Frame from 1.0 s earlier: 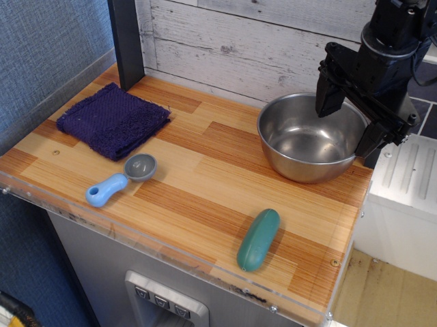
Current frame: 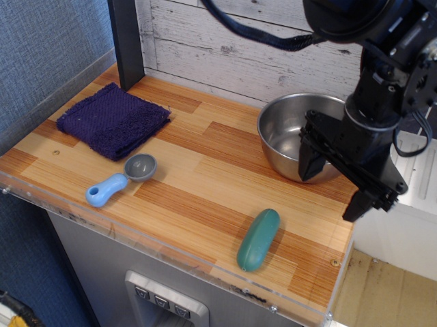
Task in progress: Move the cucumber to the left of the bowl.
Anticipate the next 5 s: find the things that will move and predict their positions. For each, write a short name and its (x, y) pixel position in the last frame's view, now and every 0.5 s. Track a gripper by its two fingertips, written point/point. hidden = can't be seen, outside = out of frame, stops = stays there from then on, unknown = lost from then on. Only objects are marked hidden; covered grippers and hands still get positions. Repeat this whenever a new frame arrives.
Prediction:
green toy cucumber: (259, 240) (259, 240) (259, 240) (265, 244) (269, 243) (270, 234) (272, 192) (272, 146) (262, 112) (237, 103) (225, 107)
black robot gripper: (305, 179)/(348, 219) (272, 197)/(324, 232) (253, 202)/(309, 228) (248, 236)/(301, 257) (252, 239)/(291, 257) (255, 231)/(288, 247) (254, 190)/(289, 203) (252, 146)/(288, 153) (244, 115)/(277, 117) (221, 109)/(250, 105) (210, 114)/(237, 108)

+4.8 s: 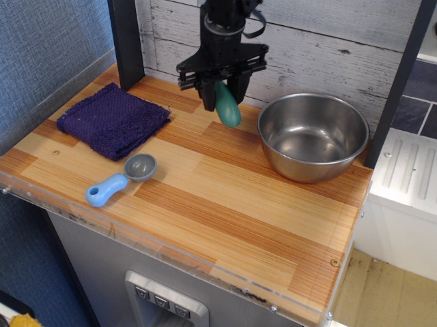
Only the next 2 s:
green toy cucumber: (225, 104) (225, 112) (221, 119) stops
black robot gripper: (210, 110)/(237, 104) (211, 120)/(237, 114) (206, 129)/(234, 122) (206, 120)/(244, 114) (210, 103)/(257, 96)

